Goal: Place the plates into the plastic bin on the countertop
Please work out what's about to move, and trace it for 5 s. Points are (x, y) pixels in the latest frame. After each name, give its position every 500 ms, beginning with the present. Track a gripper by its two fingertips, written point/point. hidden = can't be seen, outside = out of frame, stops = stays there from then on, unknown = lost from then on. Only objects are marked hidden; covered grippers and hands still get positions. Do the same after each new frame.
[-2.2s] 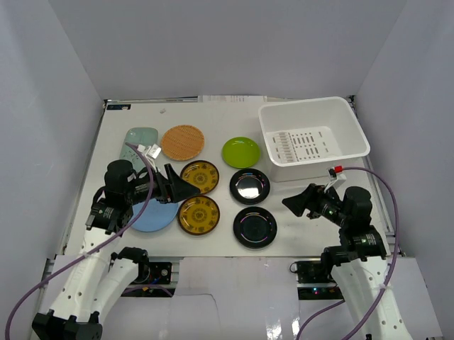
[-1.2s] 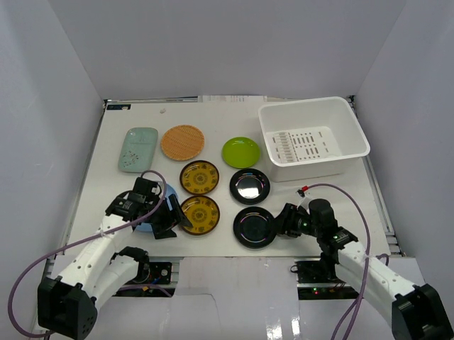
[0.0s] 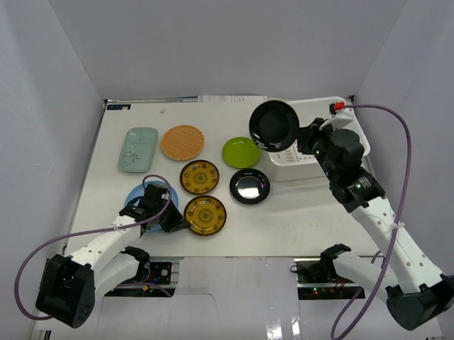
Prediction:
black plate: (274, 126) (301, 132) (298, 147) (304, 150) (304, 150) hidden hidden hidden hidden hidden hidden
yellow patterned plate: (205, 215) (208, 199) (235, 155) (275, 130) (302, 142) (306, 148) stops
black plate: (250, 186) (250, 186) (250, 186) (250, 186) (250, 186) (248, 187) (248, 187) (247, 192) (248, 203) (251, 211) (249, 210)
yellow patterned plate: (199, 177) (199, 177) (199, 177) (199, 177) (199, 177) (199, 177) (199, 177) (200, 177) (203, 178) (208, 170) (214, 151)
robot's left gripper: (188, 225)/(188, 225) (189, 220)/(189, 219) (203, 162)/(203, 162) (270, 125)/(270, 125) (282, 137)/(293, 134) (241, 111)/(261, 106) (183, 202)/(197, 192) (183, 201)/(194, 188) (195, 186)/(195, 186) (189, 181)/(189, 181) (195, 153)/(195, 153)
robot's right gripper: (298, 128)/(298, 128) (323, 132)/(323, 132) (304, 140)/(320, 144) (337, 115)/(337, 115) (320, 136)/(323, 137) (282, 190)/(291, 193) (270, 203)/(278, 209) (266, 197)/(266, 197) (265, 173)/(265, 173) (278, 147)/(282, 147) (264, 215)/(274, 218)

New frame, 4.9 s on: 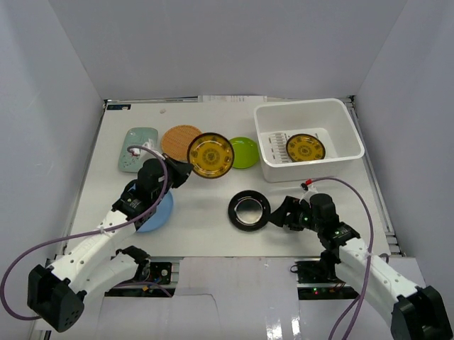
black plate: (249, 210) (252, 204) (264, 179) (303, 141) (307, 115) (299, 121) (283, 143) stops
yellow patterned plate: (211, 155) (235, 134) (284, 103) (294, 130) (278, 144) (277, 143) (277, 141) hidden hidden hidden hidden
lime green plate: (240, 152) (240, 152) (240, 152) (240, 152) (239, 153) (239, 153) (238, 154) (234, 156) (201, 122) (155, 119) (170, 127)
blue plate: (146, 207) (146, 207) (146, 207) (146, 207) (146, 207) (146, 207) (146, 207) (146, 207) (146, 207) (146, 210) (164, 198)
robot's left gripper: (191, 165)/(191, 165) (207, 150)/(207, 150) (255, 107)/(255, 107) (279, 129)/(280, 128) (264, 107)/(281, 102) (203, 152)/(215, 143) (215, 167)/(225, 159) (225, 159)/(225, 159) (184, 131)/(184, 131) (142, 139)/(142, 139) (148, 144)/(148, 144)
robot's right gripper: (267, 217)/(279, 220) (262, 214)/(264, 215) (280, 185)/(280, 185) (326, 151)/(326, 151) (335, 118)/(335, 118) (313, 129)/(313, 129) (301, 128)/(317, 135) (248, 180)/(261, 177) (233, 182)/(245, 180) (174, 206)/(192, 201) (174, 206)/(175, 206)

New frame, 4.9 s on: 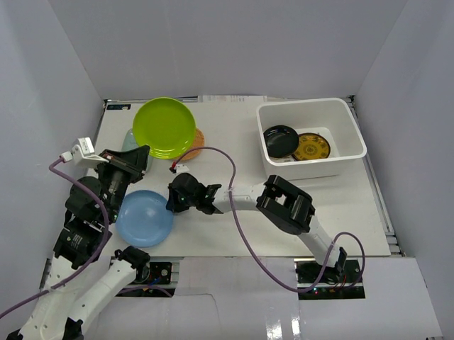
lime green plate: (164, 127) (191, 124) (254, 119) (294, 129) (292, 152) (287, 152) stops
blue plate: (145, 218) (229, 130) (287, 142) (294, 146) (287, 147) stops
woven wicker plate: (182, 142) (182, 142) (182, 142) (182, 142) (182, 142) (182, 142) (182, 142) (188, 138) (144, 102) (137, 111) (145, 114)
robot's left gripper: (147, 145)/(147, 145) (171, 137)/(171, 137) (232, 127)/(232, 127) (277, 119)/(277, 119) (263, 122)/(284, 118) (168, 150)/(180, 138) (171, 164)/(178, 152) (177, 153)/(177, 153) (133, 123)/(133, 123) (122, 132)/(122, 132) (133, 134)/(133, 134)
robot's right gripper: (168, 206)/(168, 206) (259, 131)/(259, 131) (331, 144)/(332, 144) (342, 129)/(355, 137) (334, 118)/(352, 124) (281, 146)/(295, 143) (224, 190)/(236, 180) (197, 204)/(208, 196) (198, 149)/(210, 147) (155, 152)/(170, 152) (147, 155)/(157, 159)

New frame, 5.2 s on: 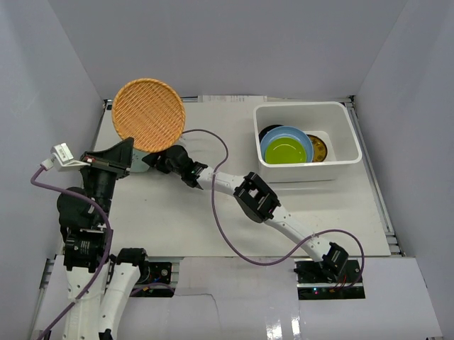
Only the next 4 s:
lime green plate: (285, 152) (285, 152) (285, 152) (285, 152) (285, 152) (289, 152) (293, 152) stops
woven wicker plate: (148, 115) (145, 115) (149, 116) (166, 111) (209, 111) (263, 120) (297, 131) (307, 146) (307, 147)
pale green rectangular plate: (138, 149) (145, 162) (169, 174) (235, 143) (302, 122) (298, 139) stops
robot's left gripper: (130, 137)/(130, 137) (127, 138)/(127, 138) (131, 139)/(131, 139) (138, 131)/(138, 131) (176, 119)/(176, 119) (251, 121)/(251, 121) (275, 128)/(281, 126) (258, 110)/(278, 109) (176, 135)/(192, 144)
robot's right gripper: (143, 159)/(151, 163) (158, 173)/(158, 173) (196, 194)/(196, 194) (246, 143)/(246, 143) (319, 142)/(319, 143) (307, 140)/(322, 149) (331, 124)/(345, 132) (319, 128)/(337, 133) (320, 138)/(339, 137)

